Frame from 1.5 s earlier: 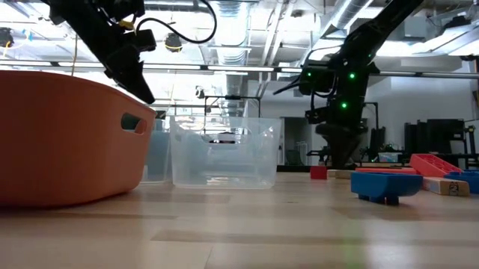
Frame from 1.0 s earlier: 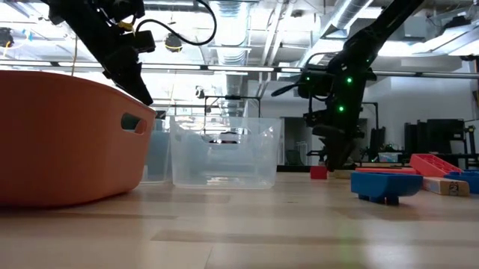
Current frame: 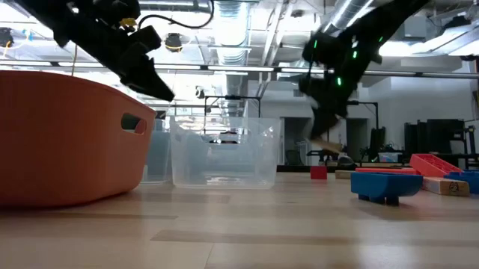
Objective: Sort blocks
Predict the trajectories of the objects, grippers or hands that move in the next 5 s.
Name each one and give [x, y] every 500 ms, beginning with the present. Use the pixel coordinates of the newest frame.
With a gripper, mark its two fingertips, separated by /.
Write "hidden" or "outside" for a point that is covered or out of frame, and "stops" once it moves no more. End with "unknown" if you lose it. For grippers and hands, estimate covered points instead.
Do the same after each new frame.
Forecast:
plain wooden block: [327, 145] [284, 100] [240, 54] [224, 39] [225, 42] hidden hidden hidden hidden hidden hidden
plain wooden block: [354, 175] [354, 175] [354, 175] [354, 175] [354, 175] [354, 175] [354, 175] [354, 175] [348, 168] [315, 127] [278, 74]
robot's left gripper: [172, 100]/[174, 98] [205, 82]/[206, 76] [230, 71]/[230, 64] [235, 61]/[237, 54] [226, 76]/[227, 73] [117, 130]/[114, 126] [106, 138]/[99, 132] [120, 126]/[113, 121] [136, 119]/[130, 116] [195, 69]/[192, 64] [227, 66]/[220, 69]
robot's right gripper: [306, 137]/[306, 137] [243, 46]/[243, 46] [219, 28]/[219, 28] [218, 23]/[218, 24] [235, 42]/[237, 52] [295, 85]/[298, 86] [341, 147]/[345, 144] [365, 175]/[369, 173] [365, 180]/[366, 178] [325, 134]/[325, 134] [291, 88]/[290, 91]

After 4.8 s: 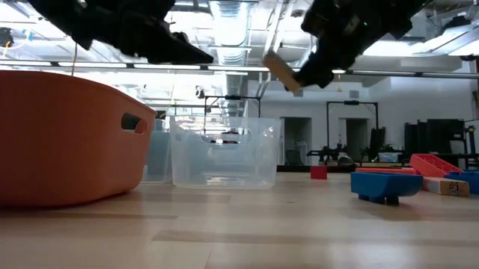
plain wooden block: [281, 72] [273, 76] [264, 81] [256, 85] hidden hidden [151, 169] stops
red toy brick: [435, 167] [435, 167] [435, 167] [435, 167] [435, 167] [435, 167] [435, 167] [435, 167] [435, 168] [432, 168] [410, 155]
robot's left gripper: [213, 61]/[206, 60] [248, 70]/[239, 75] [252, 72]/[244, 76] [247, 77]/[245, 79] [163, 83]/[159, 83] [122, 124]/[114, 122] [153, 94]/[146, 96] [158, 91]/[150, 93] [163, 87]/[156, 88] [156, 86]/[147, 85] [159, 88]/[150, 87]
robot's right gripper: [291, 80]/[290, 82] [285, 98]/[284, 101] [272, 89]/[271, 92] [271, 84]/[269, 92] [324, 104]/[322, 110] [354, 140]/[355, 143] [424, 137]/[429, 137] [423, 139]/[444, 136] [415, 159]/[440, 152] [413, 173]/[441, 168] [418, 172]/[424, 171]

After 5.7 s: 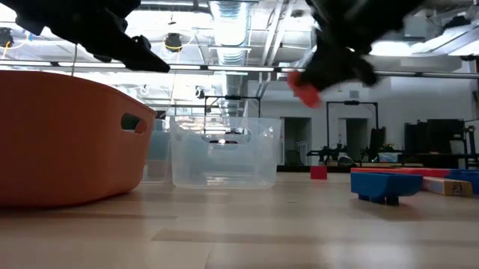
red toy brick: [304, 89] [251, 94] [234, 142] [236, 173] stops
red toy brick: [391, 177] [391, 177] [391, 177] [391, 177] [391, 177] [391, 177] [327, 137] [262, 101] [234, 126] [234, 155] [234, 155]
red toy brick: [376, 176] [376, 176] [376, 176] [376, 176] [376, 176] [371, 176] [366, 176] stops
robot's left gripper: [169, 69]/[156, 62] [169, 76]/[155, 71] [162, 87]/[148, 84] [164, 81]/[149, 79] [164, 81]/[149, 79] [163, 83]/[148, 80] [162, 85]/[146, 83] [159, 89]/[144, 86] [161, 87]/[146, 85] [161, 89]/[146, 87] [163, 86]/[148, 84]
robot's right gripper: [290, 82]/[293, 86] [225, 95]/[230, 100] [263, 95]/[276, 104] [361, 158]/[375, 158] [387, 161]/[401, 157] [383, 183]/[397, 179] [344, 160]/[348, 161] [256, 81]/[260, 84] [229, 111]/[237, 117] [333, 105]/[347, 109] outside

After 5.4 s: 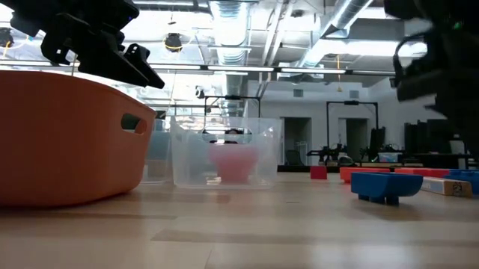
blue toy brick: [469, 182] [468, 183] [434, 158] [301, 85] [207, 73] [189, 66] [156, 48] [111, 28] [57, 21] hidden hidden
robot's left gripper: [163, 85]/[148, 84] [163, 86]/[148, 84] [166, 80]/[150, 81] [159, 41]/[127, 46] [161, 20]/[128, 26] [180, 28]/[152, 36] [201, 51]/[181, 62] [191, 56]/[183, 61] [63, 14]/[42, 7] [25, 111]/outside [87, 97]/[40, 91]
robot's right gripper: outside outside outside [280, 74]/[283, 79] [201, 80]/[204, 86] [190, 57]/[192, 64] [189, 55]/[191, 62] [193, 56]/[199, 74] [260, 81]/[267, 96] [291, 90]/[303, 102] [350, 141]/[374, 145]

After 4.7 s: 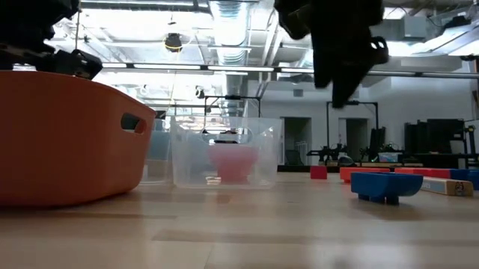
red toy brick: [364, 176] [364, 176] [364, 176] [364, 176] [364, 176] [364, 176] [364, 176] [364, 176] [364, 176] [364, 176] [349, 157]
blue curved toy brick: [386, 187] [386, 187] [376, 187] [354, 165] [209, 56] [134, 49] hidden hidden hidden hidden hidden
robot's left gripper: [56, 108]/[6, 99] [90, 86]/[44, 76] [86, 91]/[41, 81] [80, 95]/[32, 87] [91, 71]/[36, 68] [109, 62]/[72, 63] [114, 50]/[81, 49] [120, 53]/[89, 54] [119, 59]/[90, 58] [116, 65]/[87, 64] [115, 66]/[87, 65]
robot's right gripper: [319, 93]/[334, 105] [367, 164]/[395, 163] [349, 192]/[379, 186] [351, 192]/[361, 189] [187, 47]/[192, 55] [106, 47]/[114, 57] [161, 51]/[180, 76] [314, 136]/[326, 132] [343, 158]/[356, 152] [346, 170]/[359, 165] [346, 179]/[357, 174]

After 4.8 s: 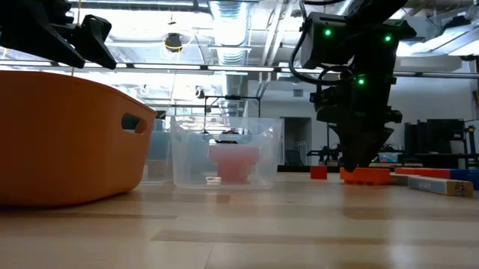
red toy brick: [364, 176] [325, 130] [286, 85] [234, 71] [222, 82] [231, 95] [232, 118] [232, 137] stops
robot's left gripper: [116, 65]/[87, 65] [114, 67]/[86, 67] [123, 65]/[96, 65] [132, 51]/[108, 43] [130, 57]/[106, 47] [130, 57]/[106, 47] [129, 60]/[105, 52] [126, 69]/[101, 62] [125, 70]/[100, 64] [123, 74]/[98, 69] [122, 76]/[97, 71]
robot's right gripper: [347, 172]/[359, 167] [345, 187]/[352, 183] [288, 110]/[292, 111] [218, 71]/[223, 75] [210, 81]/[214, 85] [218, 98]/[221, 102] [222, 129]/[225, 131] [222, 135]/[231, 138] [216, 121]/[227, 127] [220, 112]/[226, 116] [216, 124]/[221, 127]

